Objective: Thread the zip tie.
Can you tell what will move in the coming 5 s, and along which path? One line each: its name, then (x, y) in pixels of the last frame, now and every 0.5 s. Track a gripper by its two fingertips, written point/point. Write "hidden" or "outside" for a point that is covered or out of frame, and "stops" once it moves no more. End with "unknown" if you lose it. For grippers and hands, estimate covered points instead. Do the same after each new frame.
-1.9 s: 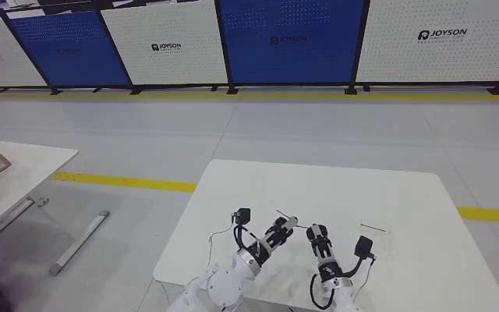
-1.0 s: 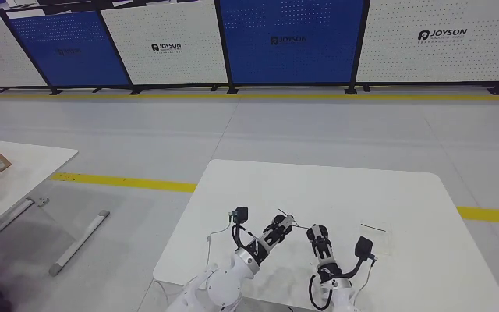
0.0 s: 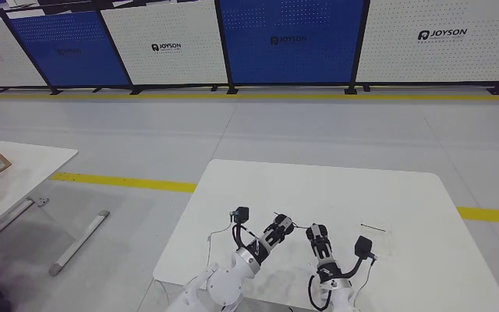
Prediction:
black zip tie: (286, 219) (284, 216) (281, 211) (281, 210) (280, 206) (286, 211) stops
black zip tie: (308, 228) (310, 223) (303, 214) (303, 213) (302, 207) (309, 214) (310, 214) (310, 217) stops
robot's left gripper: (290, 217)/(291, 216) (286, 212)/(286, 212) (283, 207)/(283, 207) (282, 207)/(282, 206) (281, 203)/(281, 202) (287, 207)/(287, 207) stops
robot's right gripper: (313, 224)/(313, 224) (311, 224)/(317, 238) (306, 226)/(324, 238) (301, 228)/(330, 234) (298, 227)/(333, 228) (293, 223)/(317, 221) (292, 221)/(307, 219) (294, 219)/(303, 217) stops

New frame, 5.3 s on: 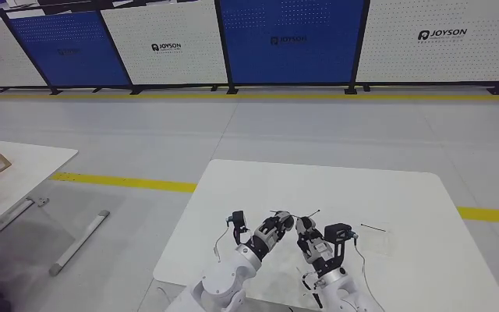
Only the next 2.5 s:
black zip tie: (306, 218) (306, 218) (305, 216) (297, 216) (290, 219) (287, 219)

